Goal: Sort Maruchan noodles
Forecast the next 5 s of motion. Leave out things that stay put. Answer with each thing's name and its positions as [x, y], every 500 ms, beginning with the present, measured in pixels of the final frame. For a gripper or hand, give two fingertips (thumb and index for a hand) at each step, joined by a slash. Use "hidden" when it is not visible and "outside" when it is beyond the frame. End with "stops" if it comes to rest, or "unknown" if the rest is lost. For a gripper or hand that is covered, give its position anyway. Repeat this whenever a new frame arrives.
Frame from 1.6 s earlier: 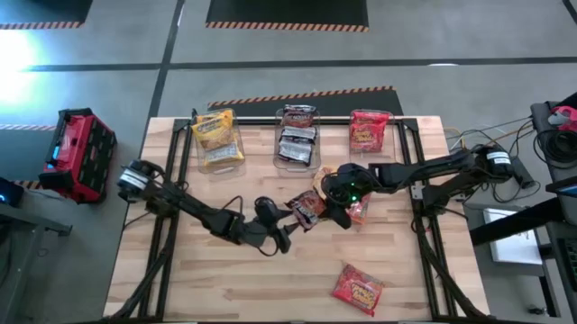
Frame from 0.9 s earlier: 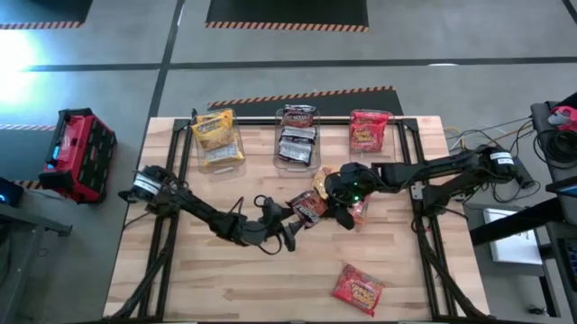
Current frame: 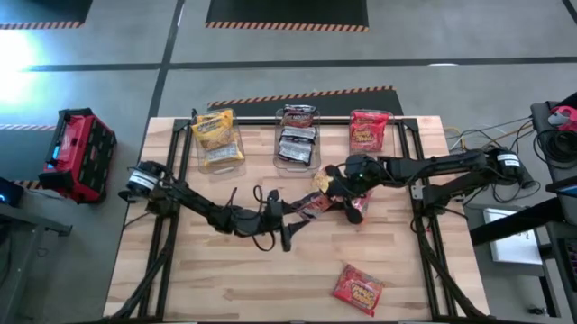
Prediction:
dark brown noodle packet: [313, 204] [314, 202] [315, 200] [315, 199] [316, 202] [318, 208] [318, 212] [318, 213] [318, 215] [317, 206] [307, 168]
robot's left gripper: [307, 211]/[310, 222] [308, 210]/[311, 222] [306, 210]/[309, 221] [305, 211]/[309, 222] [305, 210]/[309, 220] [307, 211]/[310, 222] [310, 212]/[312, 224] [314, 213]/[315, 223] [315, 216]/[315, 221] [315, 208]/[316, 213] [304, 169]/[305, 173]
robot's right gripper: [321, 208]/[318, 201] [321, 209]/[318, 202] [325, 202]/[322, 195] [325, 188]/[324, 180] [328, 207]/[325, 200] [328, 211]/[325, 204] [329, 217]/[325, 210] [327, 217]/[323, 210] [328, 219]/[323, 209] [342, 210]/[336, 192] [349, 204]/[346, 187]

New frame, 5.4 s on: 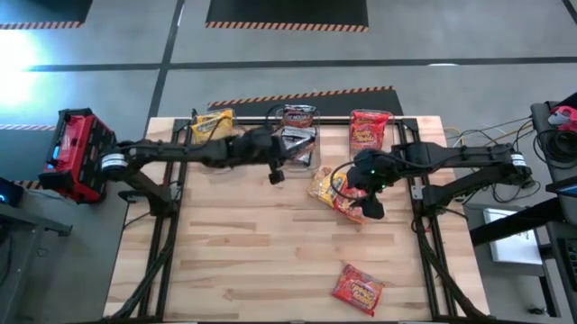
dark brown noodle packet: [300, 148] [300, 157] [301, 159] [300, 162] stops
robot's left gripper: [291, 151]/[293, 155] [290, 156]/[289, 160] [295, 155]/[295, 159] [290, 154]/[289, 158] [290, 142]/[290, 148] [296, 133]/[296, 140] [273, 149]/[274, 155] [280, 195]/[281, 201] [297, 218]/[298, 225] [312, 224]/[314, 231] [310, 229]/[312, 236]
robot's right gripper: [350, 206]/[348, 190] [353, 209]/[352, 193] [356, 210]/[354, 195] [355, 210]/[353, 194] [346, 209]/[344, 192] [346, 209]/[343, 192] [345, 209]/[343, 192] [345, 209]/[342, 192] [344, 209]/[342, 192] [332, 205]/[331, 188] [352, 199]/[359, 188]

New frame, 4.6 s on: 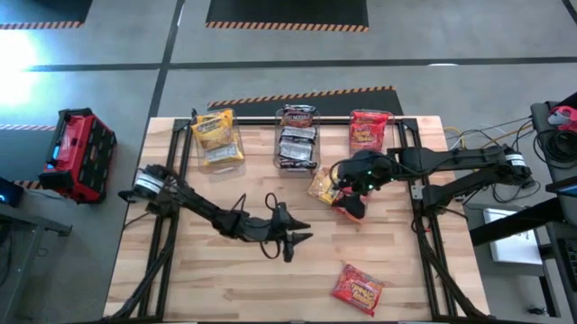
red noodle packet: [352, 202] [352, 202] [352, 204] [351, 209] [350, 213] [350, 218] [351, 221] [351, 222] [348, 222] [343, 222] [341, 221]
robot's left gripper: [312, 227]/[313, 234] [310, 230]/[312, 236] [310, 230]/[312, 237] [310, 229]/[312, 236] [311, 220]/[314, 226] [322, 230]/[324, 234] [327, 228]/[329, 230] [327, 224]/[330, 228] [331, 220]/[336, 226] stops
robot's right gripper: [331, 204]/[332, 189] [354, 201]/[362, 192] [349, 203]/[356, 194] [354, 205]/[360, 195] [348, 222]/[352, 211] [353, 230]/[357, 219] [359, 231]/[363, 220] [360, 230]/[363, 219] [356, 230]/[358, 219] [353, 230]/[354, 218] [352, 232]/[353, 221]

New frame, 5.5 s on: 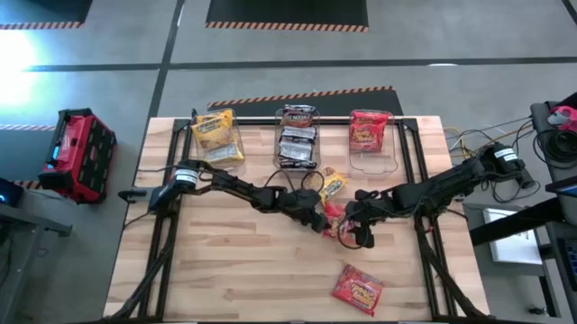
red noodle packet: [340, 221] [340, 221] [340, 221] [341, 223] [343, 229] [345, 234] [346, 237] [345, 241] [343, 245] stops
hand on the right: outside outside outside outside outside outside [534, 53]/[538, 61] [482, 60]/[488, 66] [383, 58]/[389, 63] [273, 60]/[278, 66] [192, 73]/[199, 77]
robot's left gripper: [324, 224]/[330, 228] [321, 221]/[328, 226] [329, 222]/[335, 226] [331, 222]/[335, 225] [333, 222]/[336, 226] [336, 226]/[337, 232] [339, 227]/[339, 232] [341, 228]/[341, 232] [340, 234]/[340, 238] stops
robot's right gripper: [350, 233]/[351, 221] [352, 233]/[352, 221] [351, 233]/[352, 221] [351, 233]/[351, 221] [356, 227]/[357, 216] [354, 226]/[358, 216] [355, 227]/[358, 217] [353, 233]/[354, 222] [355, 237]/[355, 226] [351, 244]/[349, 233] [351, 251]/[349, 241]

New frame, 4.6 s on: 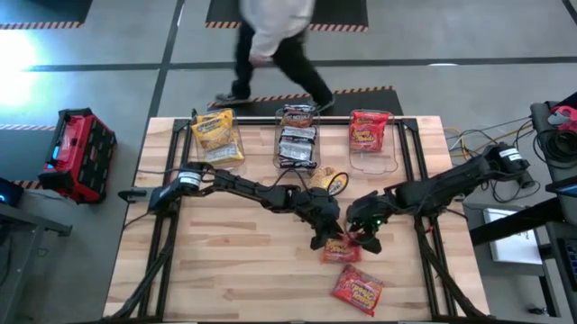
red noodle packet: [342, 248] [341, 249] [341, 249] [345, 246] [352, 220] [360, 178] [368, 137] [368, 139] [369, 142] stops
hand on the left: outside [121, 28]/[114, 32] [57, 88]/[50, 94] [47, 125]/[41, 132] [51, 135]/[45, 143] stops
hand on the right: [251, 61]/[256, 67] [177, 75]/[185, 79] [151, 83]/[157, 86] [134, 59]/[140, 60] [127, 46]/[133, 46] stops
robot's left gripper: [343, 235]/[342, 239] [343, 235]/[342, 239] [344, 234]/[343, 238] [336, 229]/[335, 237] [327, 228]/[326, 236] [328, 233]/[327, 242] [328, 242]/[326, 251] stops
robot's right gripper: [350, 246]/[348, 235] [350, 251]/[348, 242] [350, 249]/[348, 244] [353, 250]/[351, 245] [362, 223]/[361, 217] [369, 167]/[370, 161] [381, 145]/[383, 140] [374, 149]/[375, 143] [373, 148]/[375, 141] [369, 146]/[372, 137] [371, 127]/[376, 116]

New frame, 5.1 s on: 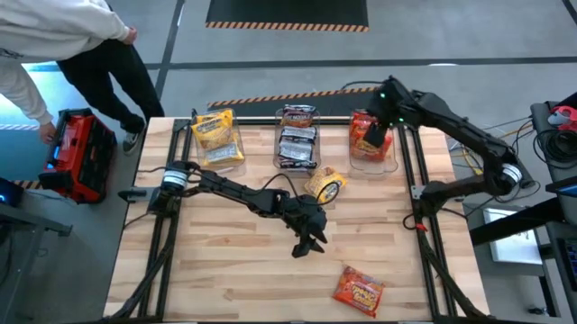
red noodle packet: [359, 291] [359, 291] [359, 291] [359, 291] [358, 291] [356, 289] [348, 277] [334, 249] [326, 228] stops
red and black power station: [78, 156] [78, 156] [78, 156] [78, 156] [78, 156] [74, 155] [81, 155] [98, 157] [93, 161] [87, 166] [84, 169]
hand on the left: [54, 136]/[49, 144] [54, 136]/[49, 144] [54, 136]/[49, 144] [54, 136]/[48, 144] [56, 135]/[51, 143] [59, 131]/[52, 137] [65, 125]/[59, 130] [79, 123]/[74, 127] [78, 125]/[72, 129] [74, 132]/[68, 136] [68, 136]/[60, 139]
hand on the right: [125, 43]/[132, 42] [125, 43]/[132, 42] [125, 43]/[132, 42] [125, 44]/[132, 44] [126, 60]/[133, 61] [107, 105]/[115, 108] [93, 142]/[101, 147] [118, 155]/[125, 160] [122, 166]/[127, 174] [117, 173]/[122, 181] [118, 168]/[124, 176]
robot's left gripper: [326, 244]/[324, 252] [330, 249]/[330, 257] [328, 254]/[330, 261] [339, 271]/[342, 278] [339, 272]/[342, 279] [338, 273]/[341, 279] [338, 273]/[342, 279] [335, 263]/[339, 271] [320, 248]/[325, 256] [315, 237]/[320, 244] [298, 220]/[304, 228]
robot's right gripper: [370, 128]/[376, 118] [364, 185]/[369, 178] [364, 232]/[367, 224] [374, 270]/[375, 259] [378, 306]/[377, 294] [374, 313]/[370, 300] [365, 295]/[360, 282] [342, 258]/[339, 246] [337, 245]/[334, 233] [339, 241]/[338, 230] [340, 240]/[340, 229]

